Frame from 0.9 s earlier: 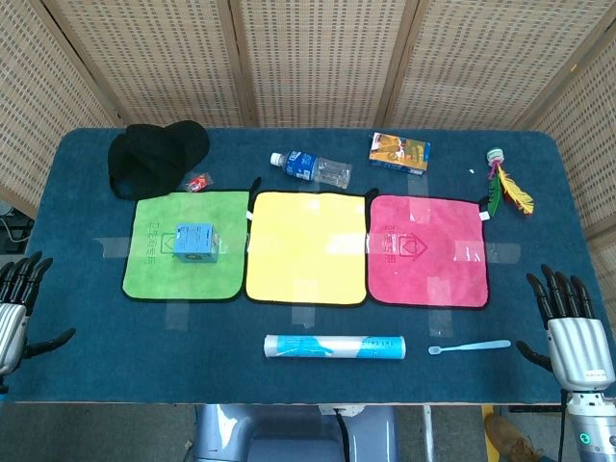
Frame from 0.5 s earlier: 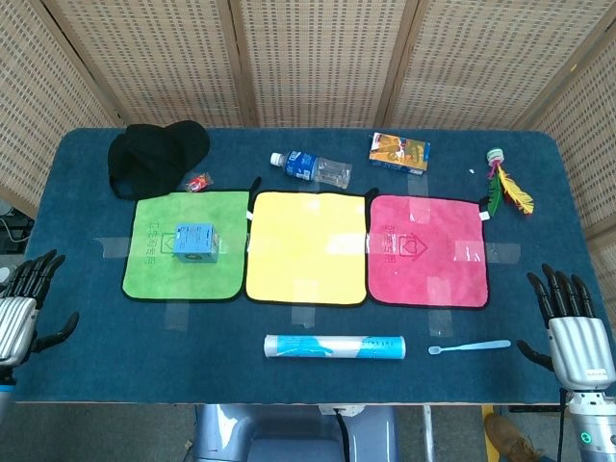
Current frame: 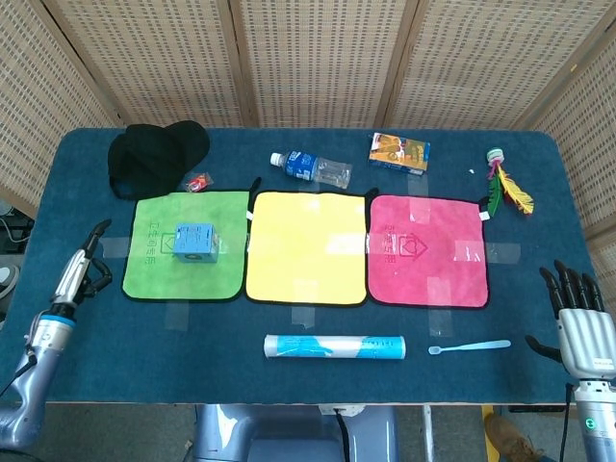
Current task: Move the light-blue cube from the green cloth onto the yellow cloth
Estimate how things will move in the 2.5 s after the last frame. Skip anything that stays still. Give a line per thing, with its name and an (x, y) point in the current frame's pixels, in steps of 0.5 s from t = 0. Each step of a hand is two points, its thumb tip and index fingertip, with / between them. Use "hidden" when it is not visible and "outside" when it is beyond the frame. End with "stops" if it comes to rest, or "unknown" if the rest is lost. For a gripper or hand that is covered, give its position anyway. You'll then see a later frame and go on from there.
light-blue cube: (196, 243) (196, 243) (221, 245) (253, 248) (288, 250) (299, 253)
left robot hand: (93, 260)/(110, 221) (141, 244)/(157, 213) (187, 241)/(203, 210) (234, 238)/(251, 208) (272, 239)/(289, 209) (277, 230)/(293, 197)
right robot hand: (526, 337)/(541, 269) (532, 335)/(549, 268) (535, 335)/(552, 268) (539, 334)/(558, 266) (545, 332)/(568, 264) (545, 333)/(567, 264)

